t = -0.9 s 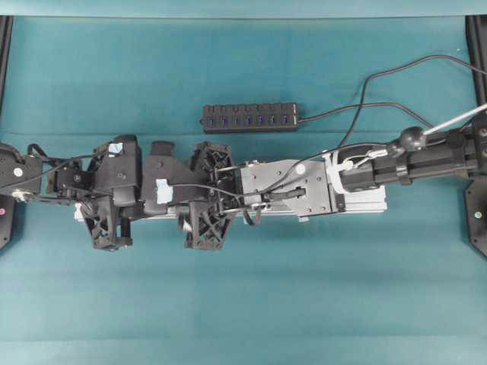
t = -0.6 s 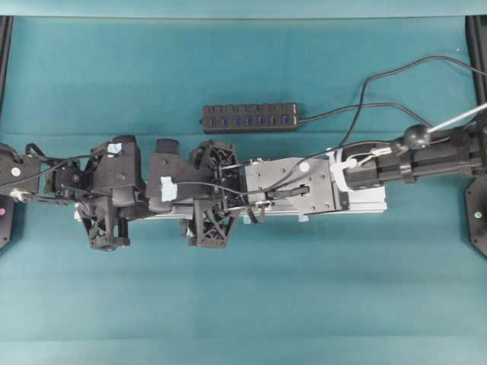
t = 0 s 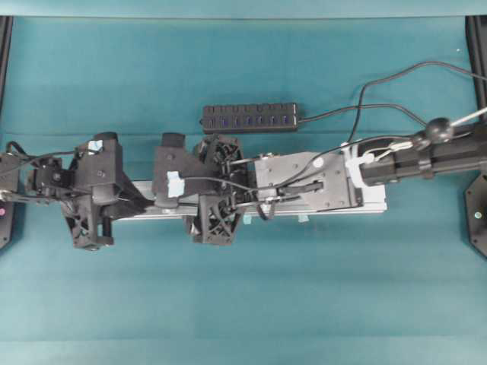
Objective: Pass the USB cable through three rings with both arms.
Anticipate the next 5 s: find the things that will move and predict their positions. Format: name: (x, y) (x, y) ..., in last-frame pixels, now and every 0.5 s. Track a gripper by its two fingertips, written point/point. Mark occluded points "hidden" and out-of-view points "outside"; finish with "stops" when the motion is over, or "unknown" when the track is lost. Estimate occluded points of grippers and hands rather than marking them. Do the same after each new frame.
robot's left gripper: (145, 198)/(146, 209) (135, 197)/(135, 208) stops
robot's right gripper: (183, 220)/(188, 173) (190, 208)/(196, 162) (188, 205)/(195, 157) (187, 205)/(194, 157) stops

